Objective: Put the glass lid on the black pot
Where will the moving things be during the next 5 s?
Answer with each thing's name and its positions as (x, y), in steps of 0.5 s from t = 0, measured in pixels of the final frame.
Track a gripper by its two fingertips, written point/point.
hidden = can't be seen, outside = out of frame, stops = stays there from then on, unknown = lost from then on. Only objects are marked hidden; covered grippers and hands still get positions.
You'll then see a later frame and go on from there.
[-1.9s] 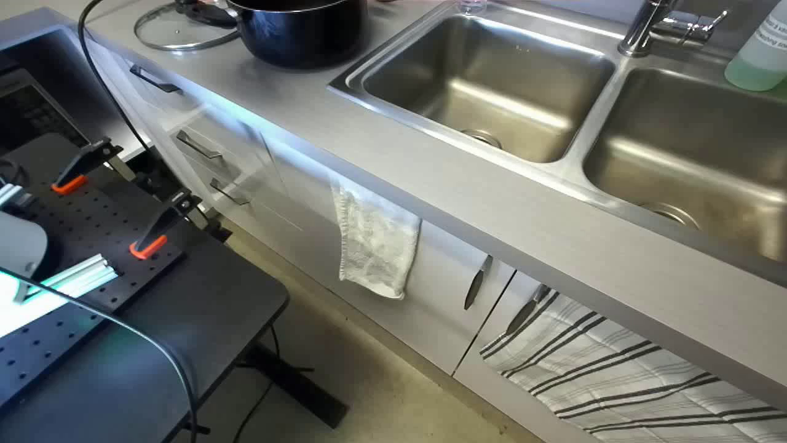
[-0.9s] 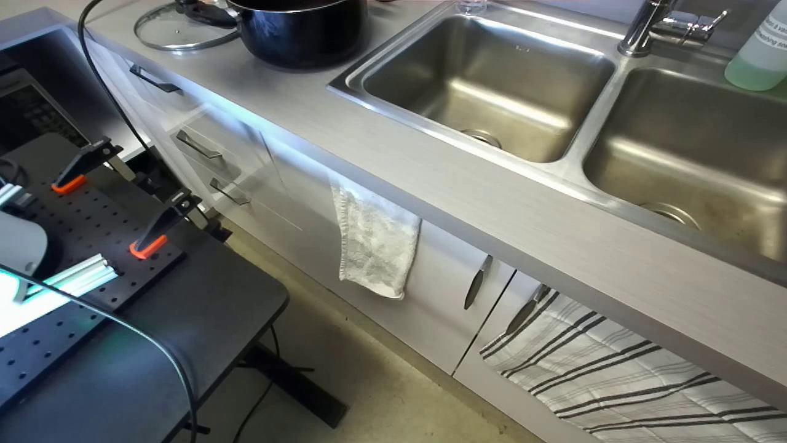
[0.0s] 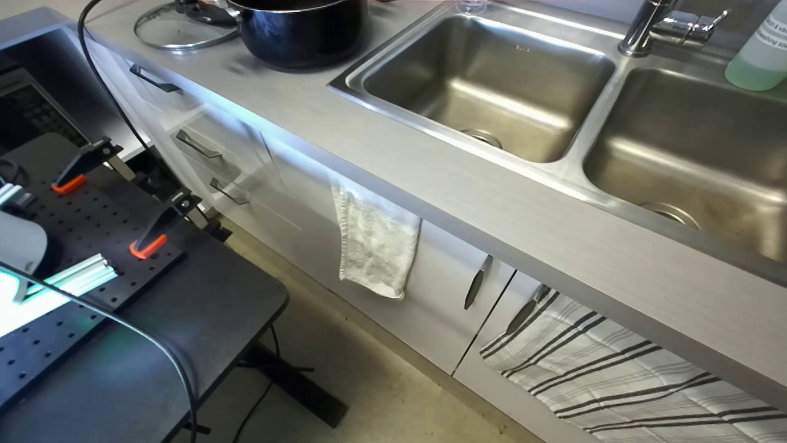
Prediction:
glass lid: (188, 25) (188, 25) (188, 25) (188, 25) (190, 24) (193, 22) (188, 20) (161, 1) hidden hidden hidden
robot gripper: outside outside (167, 1)/(207, 0) (168, 4)/(205, 1) (175, 6)/(203, 2) (183, 6)/(200, 2) (183, 6)/(200, 2) outside outside outside outside

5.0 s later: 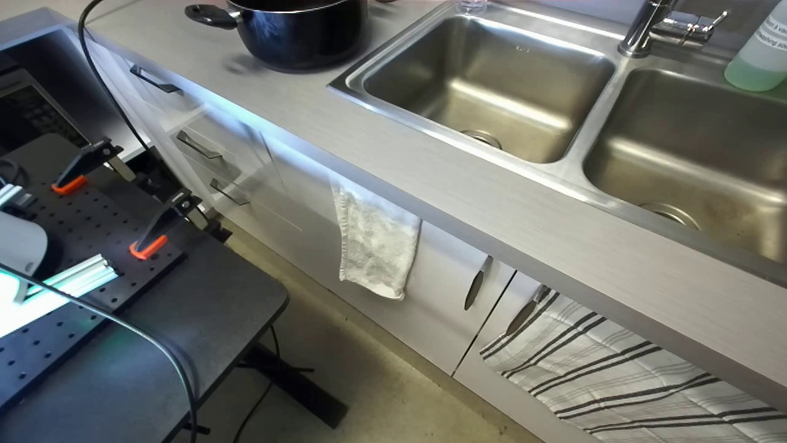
glass lid: hidden hidden hidden (261, 0) (275, 0) (286, 0) (291, 0) stops

